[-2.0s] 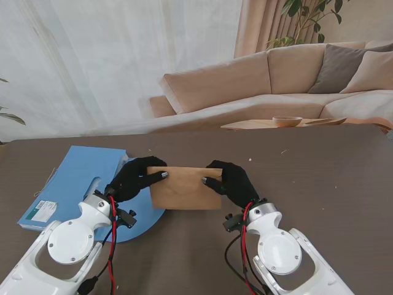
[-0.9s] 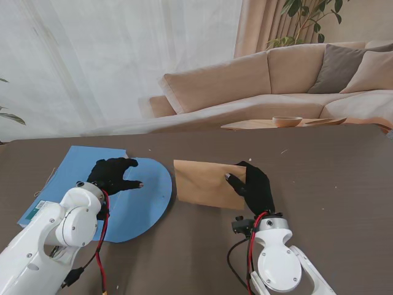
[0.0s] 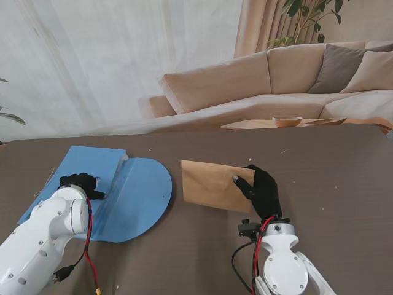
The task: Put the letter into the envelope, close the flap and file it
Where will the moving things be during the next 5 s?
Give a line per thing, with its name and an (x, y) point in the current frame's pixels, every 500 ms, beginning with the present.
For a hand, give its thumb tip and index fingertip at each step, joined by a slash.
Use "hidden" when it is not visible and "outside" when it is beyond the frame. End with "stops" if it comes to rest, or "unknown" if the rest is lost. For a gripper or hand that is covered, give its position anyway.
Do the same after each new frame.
robot's left hand: (95, 188) (97, 186) (97, 185) (99, 189) (98, 191) (101, 192) (101, 193) (99, 194) (96, 190) stops

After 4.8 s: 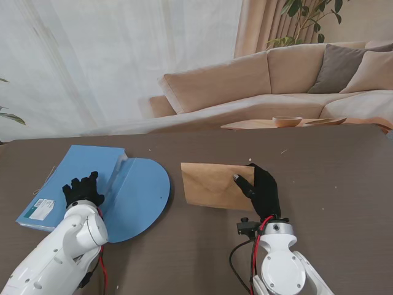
brown paper envelope: (218, 186) (218, 186) (215, 187) (212, 188) (196, 184) (182, 180) (172, 178) (162, 178) (157, 176) (152, 174) (157, 174)
blue document folder: (96, 192) (96, 193) (97, 194) (98, 195) (102, 197) (110, 200) (118, 203) (125, 204) (128, 204) stops
left robot hand: (103, 198)/(95, 173) (102, 198)/(93, 174) (102, 197)/(93, 172) (102, 195)/(92, 171) (105, 194)/(95, 170) (109, 195)/(100, 171) (113, 194)/(105, 172) (118, 192)/(110, 170) (121, 191)/(113, 170) (121, 189)/(115, 169) (122, 184)/(114, 165)
right robot hand: (235, 176)/(244, 168) (234, 176)/(244, 168) (231, 177)/(240, 168) (228, 177)/(237, 168) (210, 173)/(219, 162) (193, 168)/(201, 155) (181, 166)/(187, 153) (169, 166)/(175, 152) (165, 167)/(166, 156) (160, 165)/(157, 159) (159, 161)/(163, 146)

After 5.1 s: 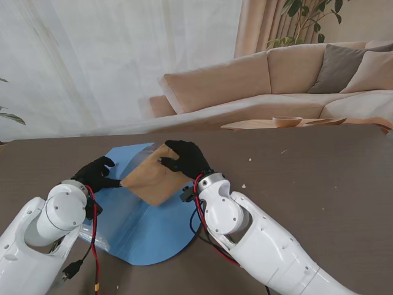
brown paper envelope: (158, 175) (157, 176) (156, 178) (155, 179) (155, 183) (157, 187) (155, 186) (152, 185) (150, 189) (152, 191) (153, 193)
blue document folder: (129, 202) (133, 203) (137, 204) (141, 205) (143, 205) (145, 205) (145, 205) (146, 206) (151, 208) stops
left robot hand: (122, 183)/(114, 165) (125, 183)/(117, 165) (129, 182)/(120, 165) (133, 182)/(123, 165) (133, 182)/(124, 165) (132, 182)/(122, 165) (133, 182)/(124, 165) (136, 181)/(126, 165) (140, 181)/(130, 164) stops
right robot hand: (158, 160)/(165, 144) (158, 160)/(165, 145) (158, 159)/(165, 146) (157, 158)/(165, 146) (158, 166)/(168, 153) (163, 171)/(170, 156) (162, 169)/(169, 155) (159, 167)/(168, 155) (154, 171)/(162, 159) (160, 176)/(166, 162) (163, 177)/(169, 163)

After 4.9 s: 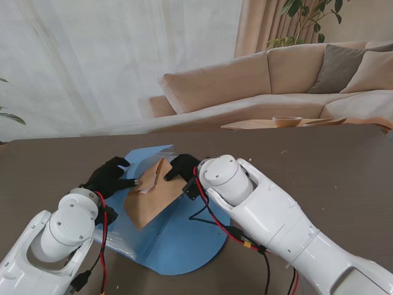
brown paper envelope: (153, 193) (151, 192) (150, 192) (152, 192) (152, 190) (148, 191) (143, 193) (133, 196) (128, 198) (130, 199) (131, 201)
left robot hand: (139, 182)/(129, 165) (142, 184)/(132, 167) (142, 186)/(134, 168) (141, 185)/(133, 168) (142, 185)/(133, 167) (142, 185)/(133, 167) (142, 184)/(134, 167) (142, 185)/(134, 167) (145, 188)/(137, 170) (149, 197)/(143, 180) (147, 205)/(143, 186)
right robot hand: (165, 178)/(170, 163) (156, 173)/(163, 162) (151, 167)/(160, 160) (161, 173)/(170, 164) (163, 172)/(168, 161) (156, 172)/(164, 162) (152, 172)/(160, 164) (162, 174)/(163, 167) (167, 173)/(165, 166) (179, 172)/(177, 164) (196, 187)/(193, 176)

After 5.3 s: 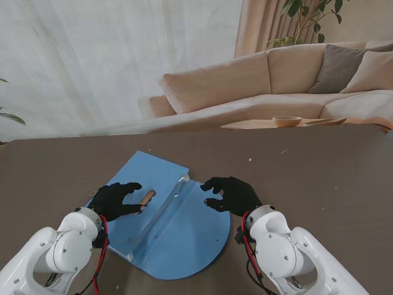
brown paper envelope: (132, 202) (132, 202) (132, 202) (129, 199) (125, 195) (124, 194) (124, 194) hidden hidden hidden hidden
blue document folder: (154, 214) (154, 214) (154, 214) (147, 209) (137, 202) (130, 199) stops
left robot hand: (144, 208)/(141, 186) (140, 212)/(138, 192) (139, 214)/(138, 195) (137, 214)/(136, 195) (135, 214)/(134, 196) (133, 211)/(132, 194) (127, 201)/(125, 185) (112, 182)/(108, 168) (105, 175)/(96, 163) (105, 181)/(92, 170) (103, 189)/(94, 181)
right robot hand: (205, 202)/(201, 187) (220, 240)/(217, 225) (222, 267)/(219, 253) (211, 257)/(209, 240) (197, 237)/(196, 215) (182, 214)/(175, 192) (167, 196)/(155, 179) (157, 192)/(145, 181) (154, 193)/(144, 190) stops

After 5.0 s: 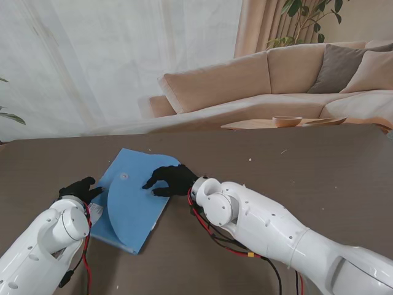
blue document folder: (128, 199) (148, 200) (161, 200) stops
left robot hand: (103, 189)/(94, 181) (120, 200)/(113, 194) (131, 204)/(128, 198) (124, 205)/(124, 195) (114, 219)/(117, 206) (120, 223)/(125, 208) (121, 225)/(125, 207) (121, 224)/(124, 207) (120, 219)/(123, 209) (119, 215)/(120, 211) (117, 215)/(119, 210)
right robot hand: (152, 192)/(143, 187) (164, 192)/(154, 187) (173, 201)/(166, 198) (175, 205)/(168, 204) stops

